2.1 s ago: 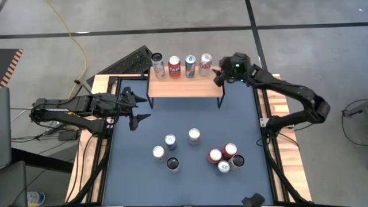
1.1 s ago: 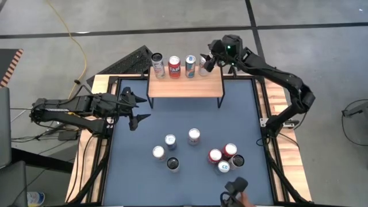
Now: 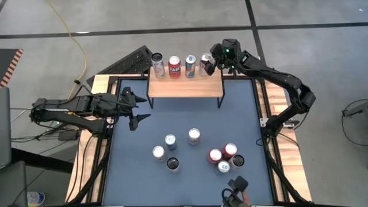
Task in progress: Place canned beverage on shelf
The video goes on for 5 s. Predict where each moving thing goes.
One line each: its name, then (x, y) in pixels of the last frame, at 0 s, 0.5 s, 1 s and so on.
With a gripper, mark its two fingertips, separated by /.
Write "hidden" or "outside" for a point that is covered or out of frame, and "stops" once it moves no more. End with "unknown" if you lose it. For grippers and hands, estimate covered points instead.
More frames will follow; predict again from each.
robot's left gripper: (147, 101)/(151, 114) (147, 101)/(151, 114) (147, 101)/(151, 114) (147, 101)/(151, 114) (147, 101)/(151, 114) (147, 101)/(151, 114) (147, 101)/(151, 114) (147, 101)/(151, 114) (147, 101)/(151, 114) (151, 111)/(150, 125) (151, 117)/(148, 132)
robot's right gripper: (201, 61)/(210, 51) (204, 64)/(210, 56) (204, 64)/(210, 56) (205, 68)/(209, 59) (206, 70)/(210, 60) (205, 69)/(208, 60) (205, 69)/(208, 59) (205, 69)/(210, 57) (207, 60)/(213, 47) (229, 93)/(233, 79) (239, 130)/(244, 116)

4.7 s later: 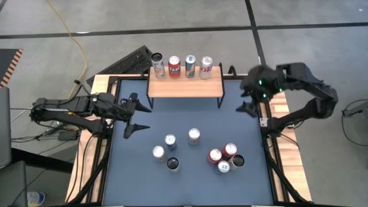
robot's right gripper: (236, 110)/(241, 97) (240, 143)/(246, 129) (238, 159)/(242, 143) (234, 157)/(242, 143) (237, 163)/(245, 149) (238, 163)/(248, 150) (238, 165)/(247, 152) (236, 164)/(246, 151) stops

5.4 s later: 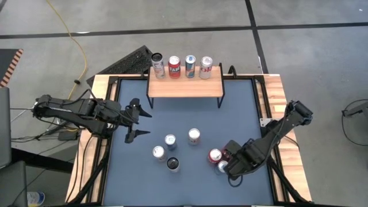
tall white can with black top: hidden hidden hidden hidden hidden hidden hidden (212, 113) (210, 100) (209, 87) (210, 78)
slim blue and silver Red Bull can: (222, 168) (222, 168) (222, 168) (222, 168) (222, 168) (219, 168) (207, 170) (200, 171) stops
robot's right gripper: (234, 165)/(244, 153) (235, 168)/(245, 158) (233, 168)/(242, 158) (233, 167)/(241, 159) (241, 166)/(246, 158) (241, 168)/(244, 158) (223, 143)/(225, 132) (217, 109)/(218, 99) (214, 88)/(215, 79) (212, 86)/(212, 76) (212, 85)/(213, 74)

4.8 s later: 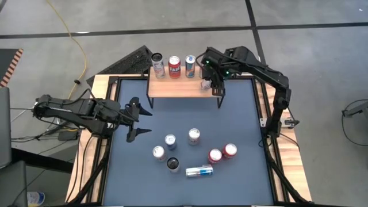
robot's left gripper: (152, 116)/(152, 130) (152, 115)/(151, 130) (152, 115)/(151, 130) (152, 114)/(152, 128) (145, 104)/(146, 119) (138, 97)/(140, 111) (140, 98)/(143, 112) stops
robot's right gripper: (212, 86)/(212, 75) (212, 86)/(213, 74) (210, 81)/(211, 68) (221, 71)/(226, 58) (238, 82)/(238, 81) (234, 86)/(235, 86) (234, 81)/(234, 81) (231, 80)/(231, 80) (232, 79)/(232, 79) (234, 76)/(234, 76) (227, 74)/(227, 74)

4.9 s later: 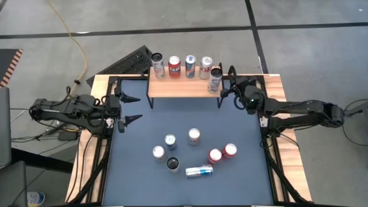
tall white can with black top: (214, 81) (214, 81) (211, 81) (201, 81) (191, 82) (188, 82) (184, 83) (181, 83) (179, 83) stops
robot's right gripper: (229, 75)/(229, 75) (223, 76)/(223, 76) (218, 77)/(218, 77) (206, 78)/(206, 78) (192, 78)/(192, 78) (189, 76)/(189, 76) (192, 87)/(192, 87) (189, 86)/(189, 86) (187, 84)/(187, 84) (187, 92)/(187, 92) (186, 88)/(186, 88)

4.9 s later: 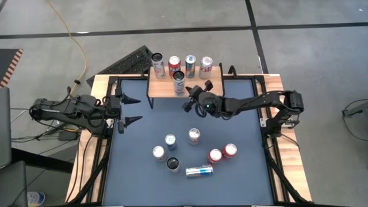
tall white can with black top: (179, 83) (176, 82) (174, 80) (173, 79) (173, 79) (173, 79) (172, 79) stops
robot's right gripper: (187, 87)/(187, 87) (182, 89)/(182, 89) (178, 85)/(178, 85) (182, 87)/(182, 87) (187, 84)/(187, 84) (184, 84)/(184, 84) (182, 80)/(182, 80) (180, 82)/(180, 82) stops

